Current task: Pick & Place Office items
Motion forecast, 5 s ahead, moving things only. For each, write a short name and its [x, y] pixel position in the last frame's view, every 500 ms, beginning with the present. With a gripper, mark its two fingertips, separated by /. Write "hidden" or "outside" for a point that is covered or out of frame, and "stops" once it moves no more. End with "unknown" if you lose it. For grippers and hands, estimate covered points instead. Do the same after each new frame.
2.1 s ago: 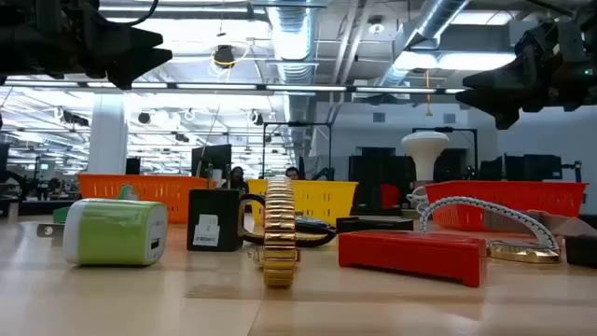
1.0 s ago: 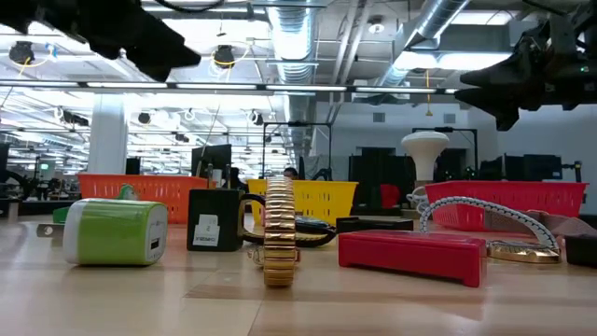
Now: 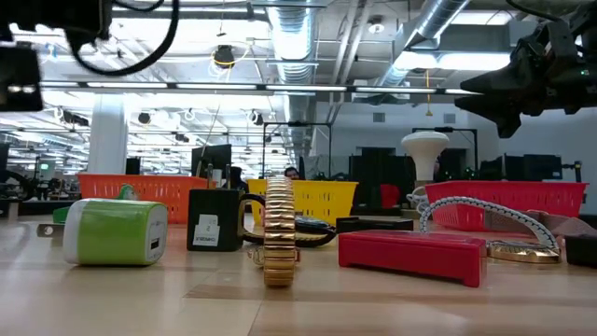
robot's left gripper: outside outside outside outside outside outside [27, 106]/[30, 85] [68, 72]/[71, 45] [21, 75]/[8, 40] outside outside

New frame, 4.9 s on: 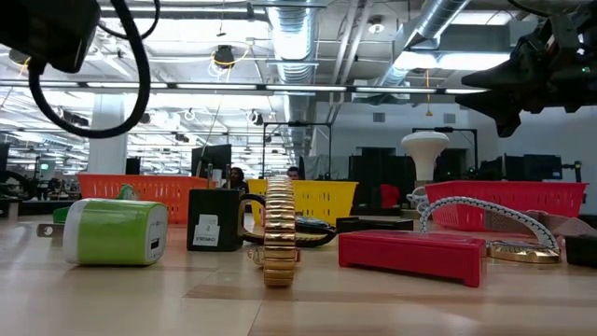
white plug charger: hidden hidden hidden hidden [78, 126] [97, 138] [128, 158] hidden hidden hidden hidden
robot's left gripper: outside outside outside outside [7, 171]/[5, 151] [148, 138]/[150, 127] [177, 145]/[178, 142] [146, 189]/[148, 193] [141, 194]/[145, 199] [158, 169]/[164, 169] [217, 104]/[222, 94]
robot's right gripper: [460, 84]/[454, 99] [460, 84]/[454, 99] [460, 84]/[454, 99] [460, 84]/[454, 99] [460, 84]/[454, 99] [460, 84]/[454, 99] [460, 86]/[455, 101] [460, 85]/[455, 100] [460, 85]/[455, 100] [464, 64]/[457, 79] [462, 22]/[450, 38]

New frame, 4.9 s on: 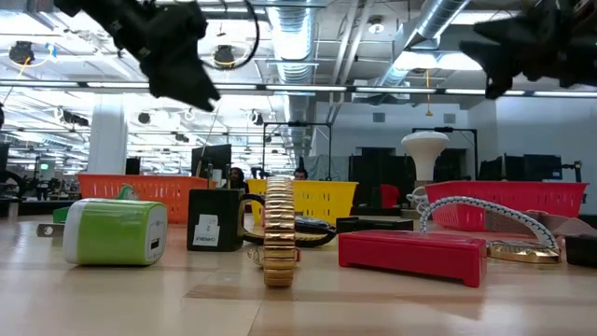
black wristwatch: [289, 224] [289, 224] [289, 224] [289, 224] [289, 224] [289, 224] [293, 222] [297, 221] [302, 207] [309, 147] [314, 149]
robot's left gripper: [215, 109]/[219, 99] [218, 102]/[222, 92] [219, 102]/[223, 92] stops
robot's right gripper: [471, 27]/[458, 43] [410, 36]/[400, 52] [315, 58]/[312, 77] [274, 137]/[275, 153] [257, 187]/[263, 193] [264, 206]/[272, 208] [261, 214]/[267, 218] [264, 228]/[268, 229] [268, 223]/[270, 223] [296, 124]/[297, 124] [299, 170]/[300, 169]

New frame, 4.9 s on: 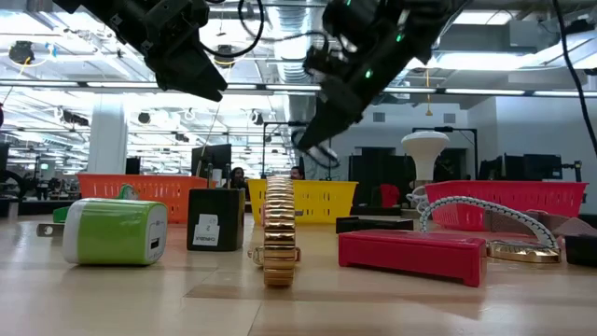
robot's right gripper: [298, 154]/[300, 154] [295, 191]/[297, 190] [294, 189]/[298, 186] [289, 164]/[292, 163] [320, 156]/[325, 160] [340, 158]/[358, 168] [359, 200]/[379, 203] [351, 206]/[371, 209] [355, 207]/[375, 209] [355, 207]/[375, 209] [370, 247]/[389, 242]

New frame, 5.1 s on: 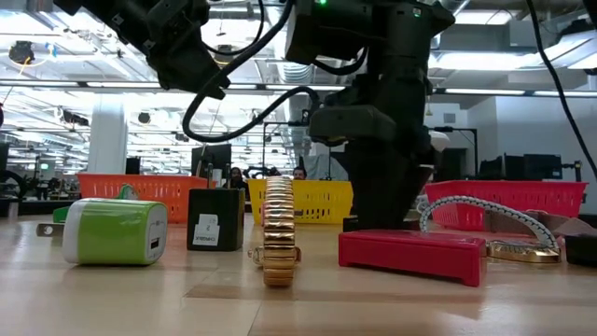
black flash drive: [381, 227] [381, 227] [389, 219] [432, 183] [478, 121] [497, 139] [508, 150] hidden hidden hidden hidden
robot's left gripper: [225, 97]/[228, 87] [225, 98]/[229, 88] [225, 97]/[229, 87] [226, 97]/[230, 86] [226, 96]/[230, 85] [226, 96]/[230, 86] [227, 94]/[231, 82] [227, 93]/[231, 81] [229, 90]/[234, 78] [231, 65]/[229, 42] outside
robot's right gripper: [370, 244]/[388, 240] [371, 246]/[385, 242] [382, 236]/[391, 234] [418, 203]/[422, 200] [472, 126]/[476, 123] [500, 127]/[500, 123] [507, 186]/[510, 182] [500, 217]/[504, 212] [502, 217]/[508, 211] [456, 153]/[454, 156] [447, 106]/[434, 112]

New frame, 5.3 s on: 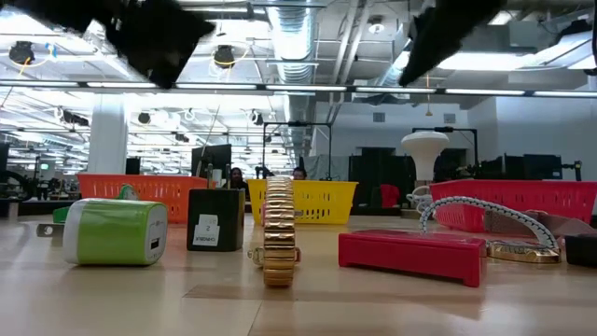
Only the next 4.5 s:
green and white USB charger: [113, 231] [88, 234] [89, 231] [113, 229] [121, 144] hidden hidden hidden hidden hidden
robot's left gripper: [215, 27]/outside [169, 220]/[90, 208] [165, 229]/[94, 226] [138, 256]/[89, 264] [134, 176]/[101, 168] [181, 112]/[180, 109] [155, 166]/[157, 169] [145, 181]/[146, 183] [161, 173]/[163, 173] [148, 156]/[139, 148]
robot's right gripper: [407, 66]/[397, 81] [388, 55]/[380, 76] [390, 54]/[381, 76] [389, 53]/[381, 75] [390, 53]/[381, 75] [389, 85]/[380, 102] [376, 121]/[370, 132] [366, 113]/[361, 126] [361, 112]/[356, 125] [347, 101]/[344, 116]

